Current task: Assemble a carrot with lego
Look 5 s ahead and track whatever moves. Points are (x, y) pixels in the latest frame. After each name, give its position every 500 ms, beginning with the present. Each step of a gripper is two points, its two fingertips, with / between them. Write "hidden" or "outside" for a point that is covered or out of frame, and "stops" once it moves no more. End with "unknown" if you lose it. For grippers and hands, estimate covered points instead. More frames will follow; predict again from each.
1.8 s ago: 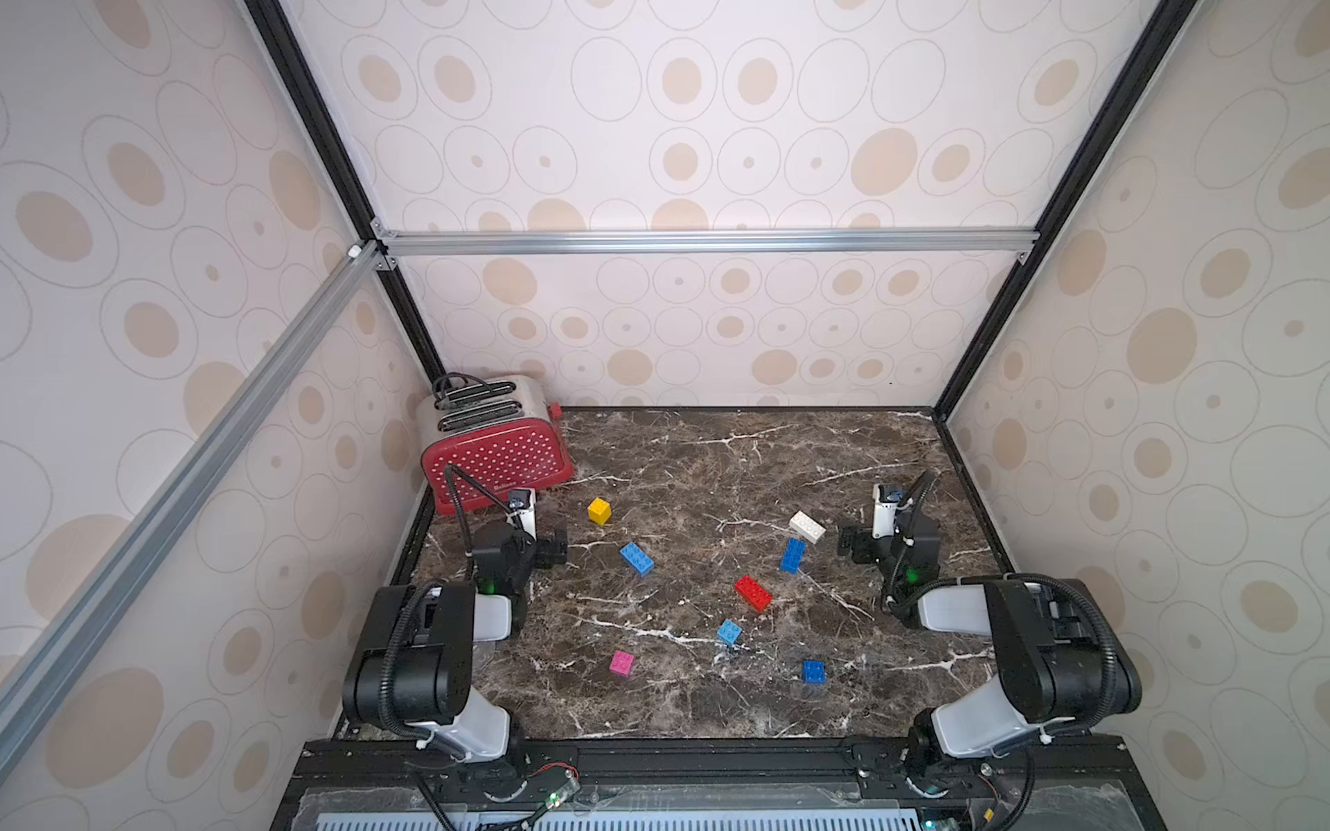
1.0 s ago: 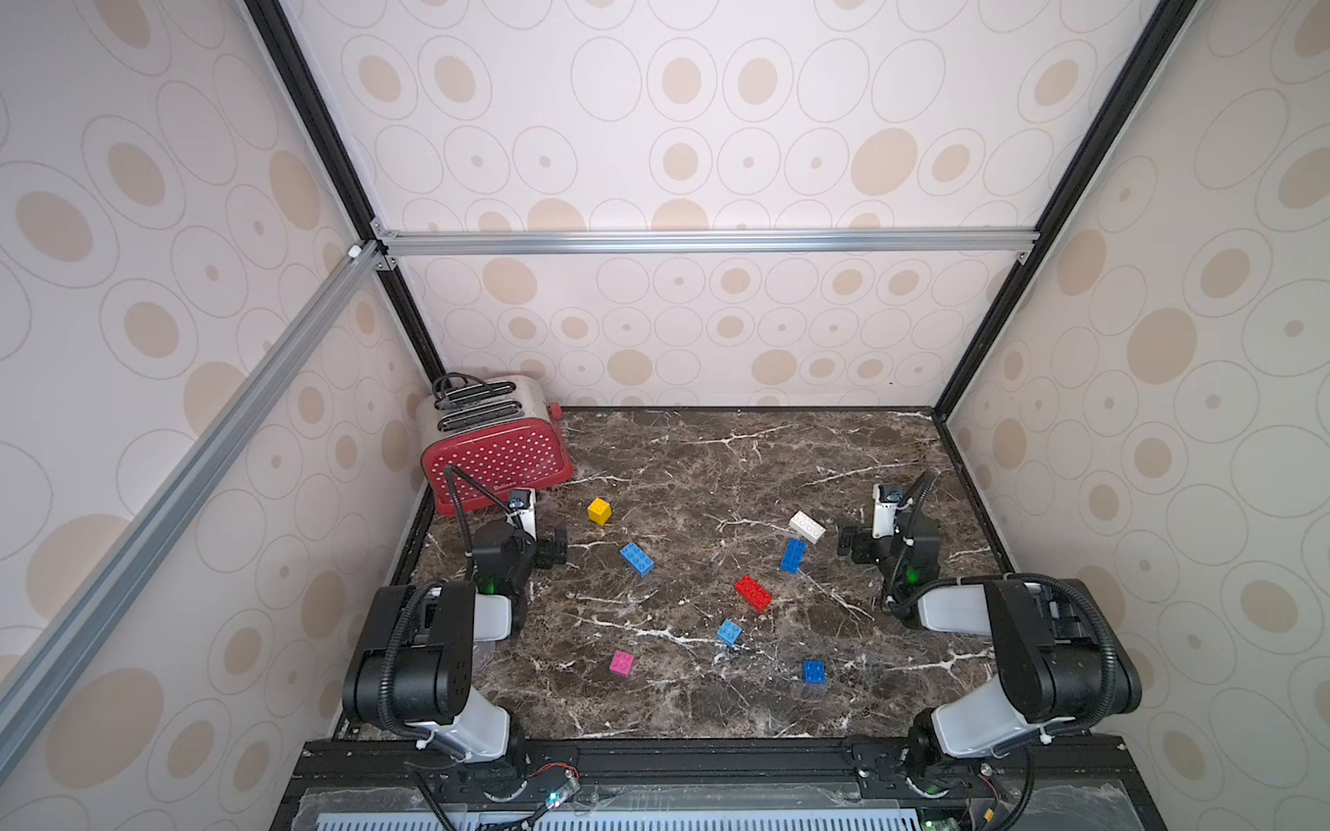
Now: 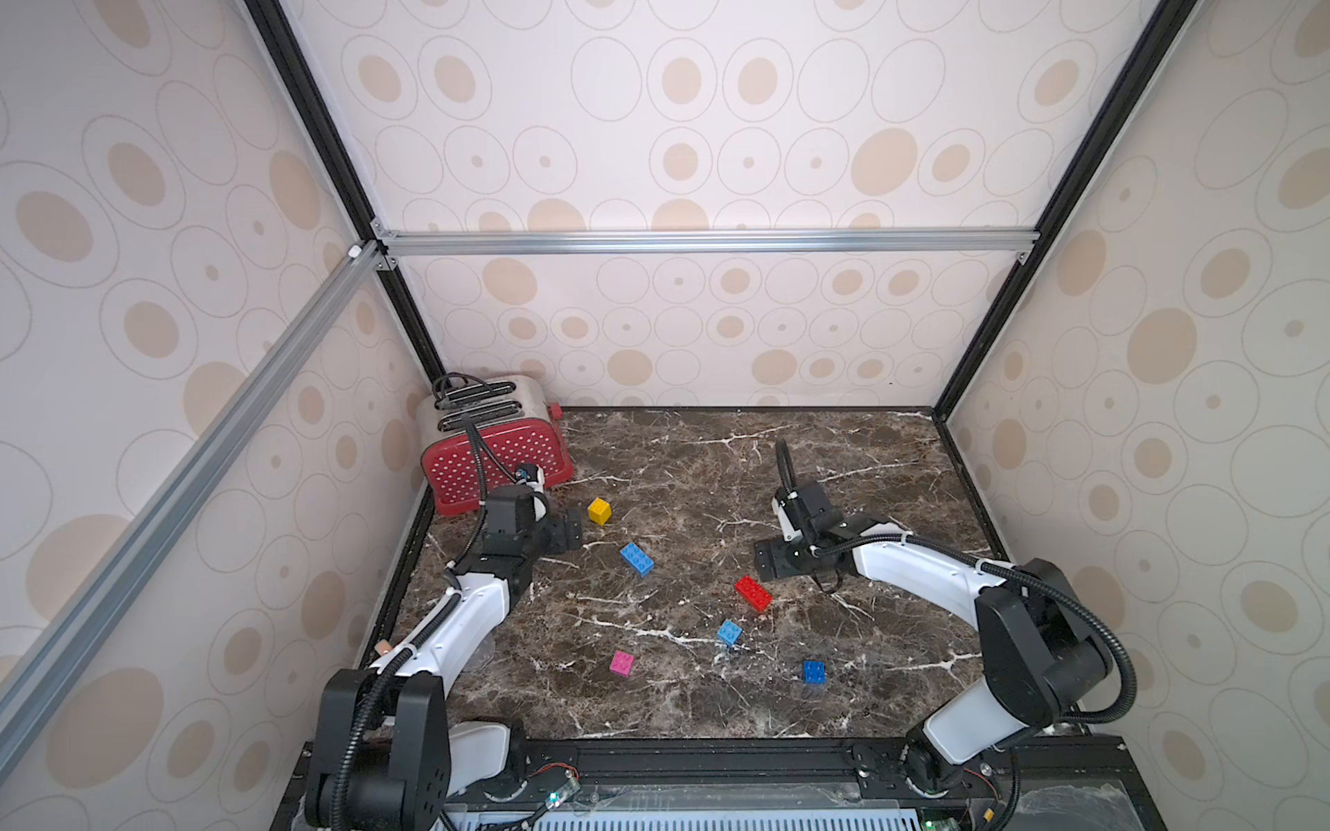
small dark blue lego brick: (812, 671) (812, 671) (812, 671) (812, 671) (812, 671) hidden hidden (807, 662) (781, 618) (773, 591) (776, 588)
robot's left gripper: (528, 519)/(579, 515) (548, 531)/(598, 529) (556, 530)/(606, 530) (571, 525)/(621, 528) (584, 525)/(634, 530) (583, 526)/(634, 531) (581, 528)/(631, 533) (579, 530)/(630, 535) (584, 534)/(634, 539) (607, 533)/(654, 539) (613, 532)/(659, 540)
robot's right gripper: (757, 560)/(802, 554) (739, 597)/(780, 589) (770, 603)/(813, 596) (768, 603)/(810, 599) (786, 657)/(824, 659) (796, 665)/(828, 668) (801, 664)/(823, 666) (799, 663)/(817, 664) (764, 609)/(781, 611) (761, 577)/(776, 580) (767, 575)/(783, 578)

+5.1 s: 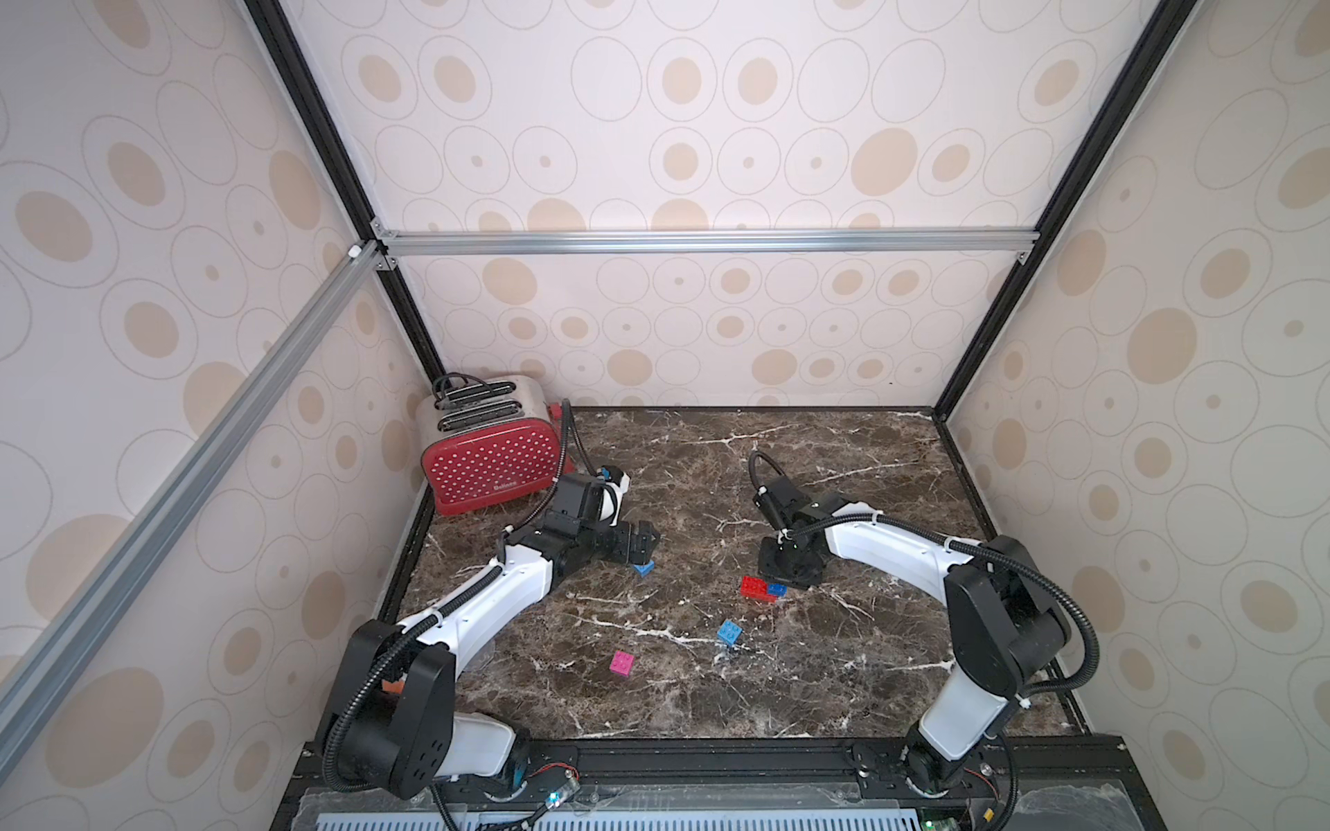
robot's left gripper: (614, 531)/(660, 539) (614, 531)/(660, 538) (614, 531)/(660, 539) (614, 531)/(660, 538) (614, 531)/(659, 538) (614, 531)/(660, 538) (616, 536)/(663, 545) (612, 544)/(661, 554) (596, 607)/(648, 619) (596, 649)/(636, 660) (608, 652)/(638, 662)

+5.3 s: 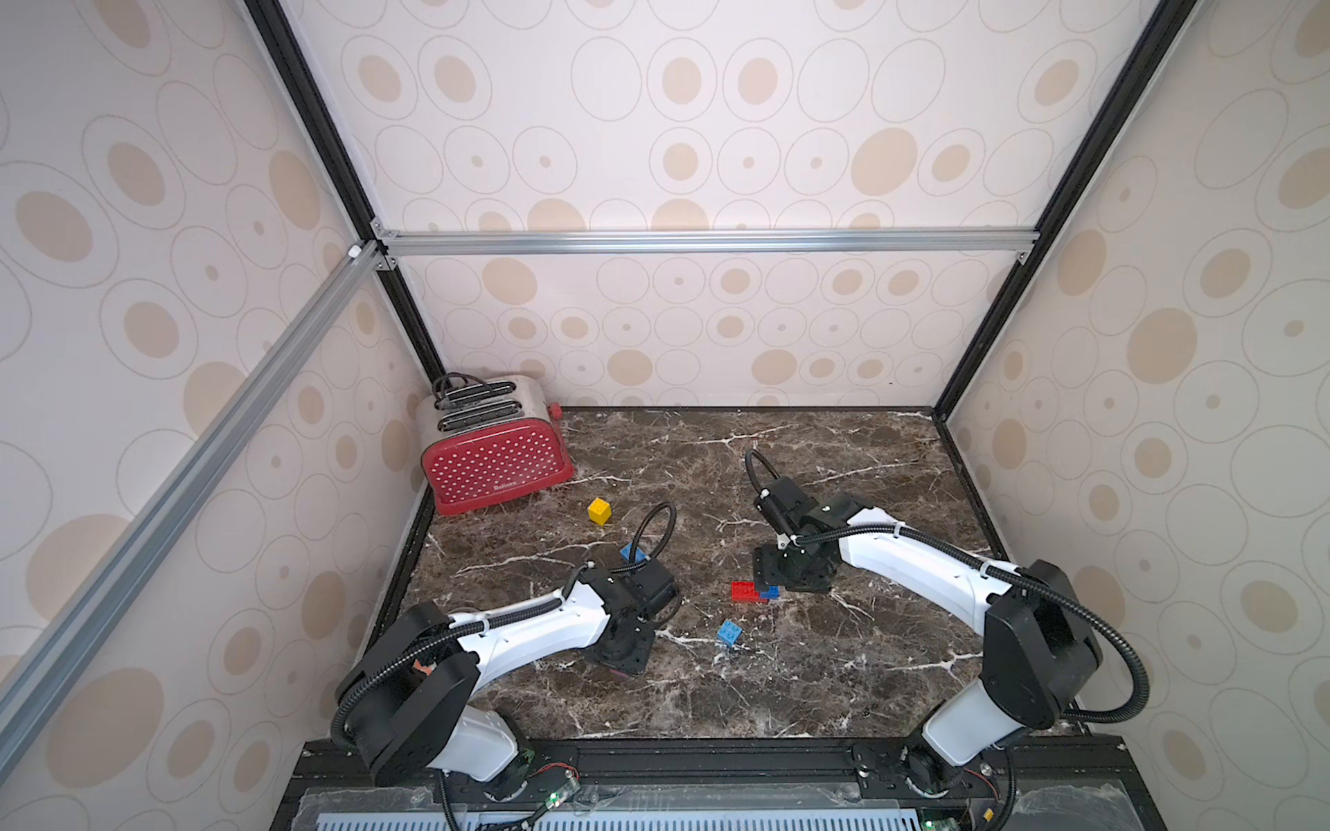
robot's left gripper: (609, 657)/(635, 665) (612, 660)/(632, 666) (613, 657)/(629, 662) (684, 577)/(701, 580) (725, 572)/(742, 573) (727, 582)/(743, 582) (724, 585)/(740, 585) (725, 585)/(741, 586) (725, 584)/(741, 586) (720, 585)/(745, 587) (700, 571)/(753, 577)
robot's right gripper: (757, 583)/(797, 585) (757, 582)/(797, 585) (761, 583)/(801, 587) (771, 595)/(808, 604) (781, 592)/(817, 604) (792, 594)/(828, 608) (795, 595)/(831, 609) (795, 595)/(831, 609) (795, 596)/(832, 611) (796, 595)/(832, 610) (783, 587)/(821, 596)

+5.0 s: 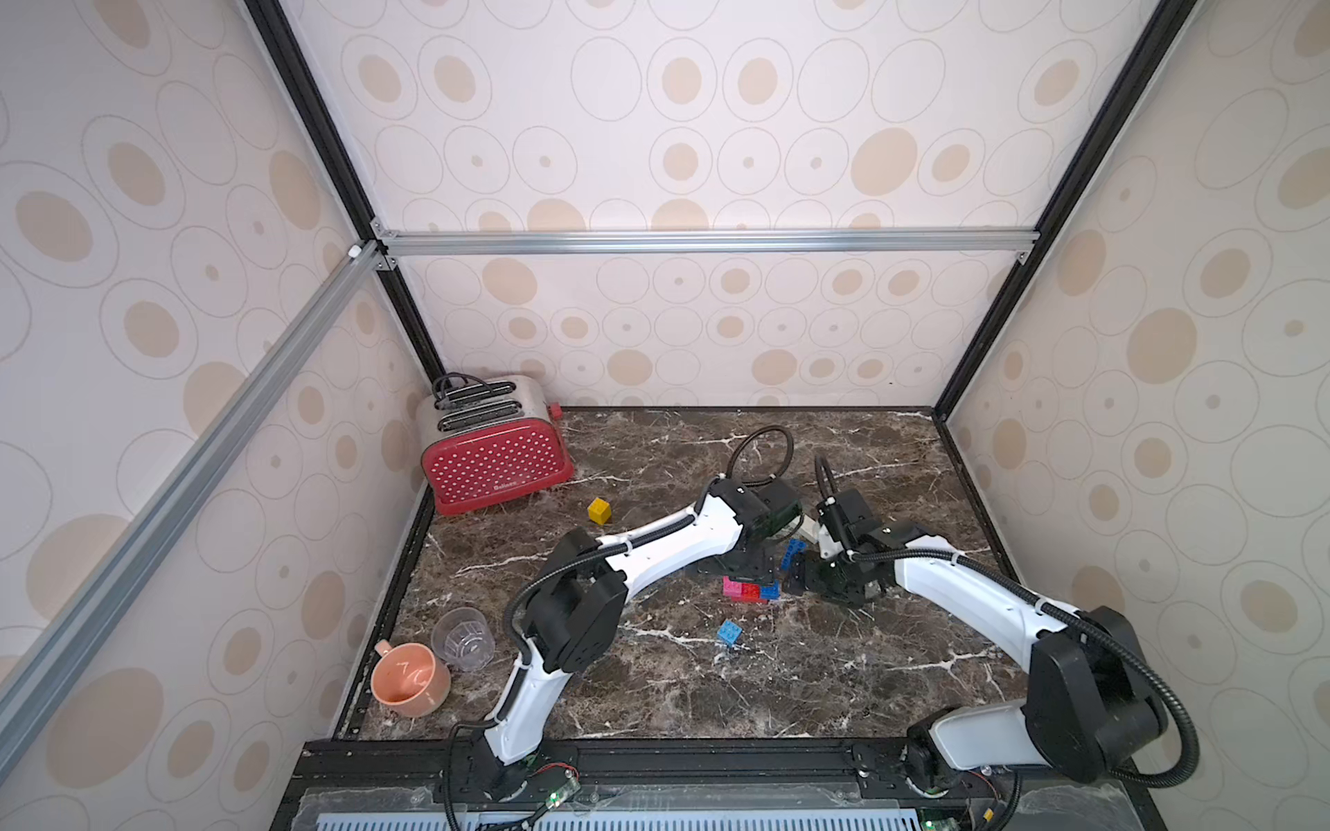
small dark blue lego brick: (769, 590) (769, 590) (769, 590) (769, 590) (776, 601) (789, 620) (808, 643) (817, 646) stops
long red lego brick: (748, 592) (748, 592) (748, 592) (748, 592) hidden hidden hidden (806, 627) stops
robot's left gripper: (700, 571)/(753, 577) (653, 574)/(710, 581) (630, 577)/(688, 583) (627, 579)/(684, 584) (623, 578)/(681, 582) (625, 577)/(682, 581) (625, 575)/(682, 581) (605, 564)/(661, 567) (575, 520)/(626, 512) (578, 513)/(623, 500) (594, 505)/(636, 492)
robot's right gripper: (783, 587)/(821, 596) (735, 586)/(770, 571) (737, 599)/(761, 571) (737, 594)/(753, 575) (747, 596)/(758, 585) (774, 620)/(787, 613) (797, 635)/(816, 633) (802, 641)/(845, 640) (793, 615)/(843, 614) (790, 608)/(842, 606) (789, 605)/(841, 602)

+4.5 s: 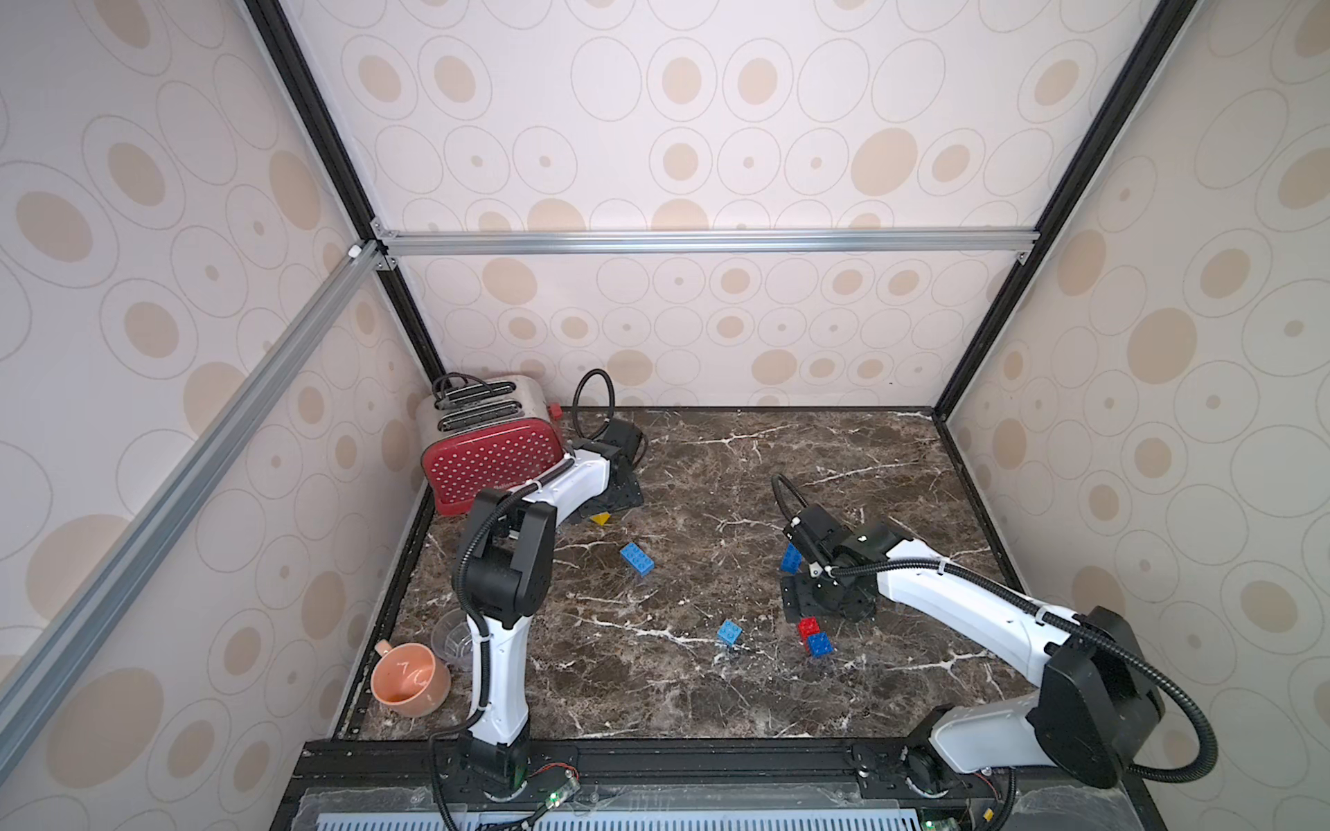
yellow lego brick: (598, 511) (605, 511) (612, 511) (616, 511) (617, 511) (635, 527) (665, 553) (695, 579) (706, 589) stops
robot's left gripper: (578, 513)/(623, 500) (594, 505)/(636, 492) (605, 506)/(639, 495) (604, 512)/(630, 502) (610, 510)/(624, 505) (645, 522)/(660, 519) (694, 577)/(710, 576) (697, 591)/(719, 588) (682, 587)/(732, 581) (666, 565)/(721, 561) (648, 571)/(701, 567)
robot's right gripper: (790, 608)/(842, 606) (789, 605)/(841, 602) (788, 603)/(839, 600) (787, 601)/(837, 597) (787, 600)/(837, 597) (786, 602)/(836, 599) (792, 607)/(842, 605) (792, 609)/(842, 608) (782, 598)/(830, 598) (766, 567)/(807, 574) (733, 542)/(770, 551)

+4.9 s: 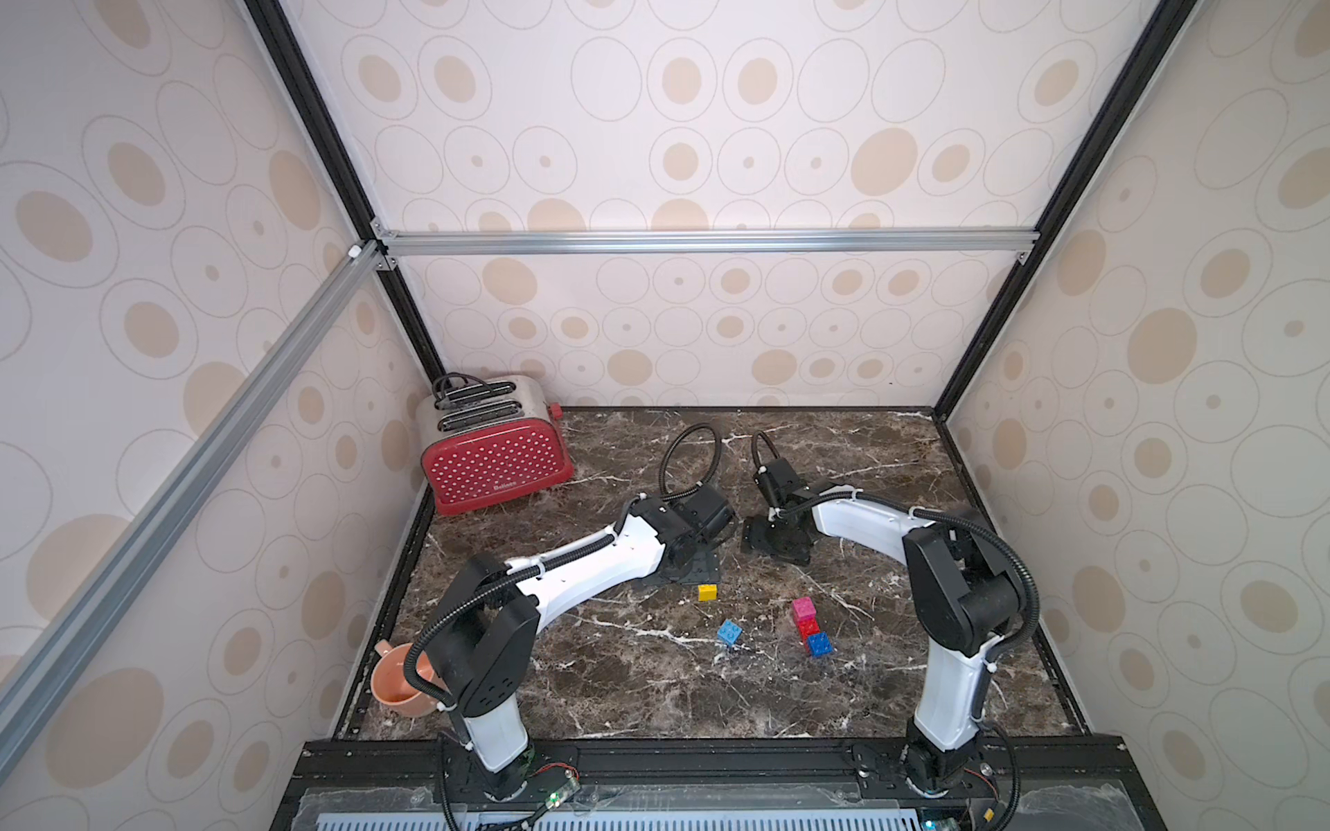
long dark blue lego brick: hidden hidden (775, 540) (772, 540) (766, 543) (727, 568) (711, 575) (709, 580) stops
robot's left gripper: (649, 574)/(703, 570) (638, 570)/(692, 566) (637, 569)/(690, 566) (638, 570)/(690, 567) (628, 573)/(681, 569) (599, 585)/(652, 576) (588, 593)/(640, 582) stops
robot's right gripper: (742, 547)/(780, 556) (737, 529)/(778, 531) (749, 531)/(790, 531) (751, 532)/(786, 533) (754, 534)/(784, 536) (707, 561)/(741, 559) (688, 572)/(722, 568) (687, 575)/(720, 571) (688, 579)/(722, 575) (686, 581)/(719, 575) (699, 582)/(732, 579)

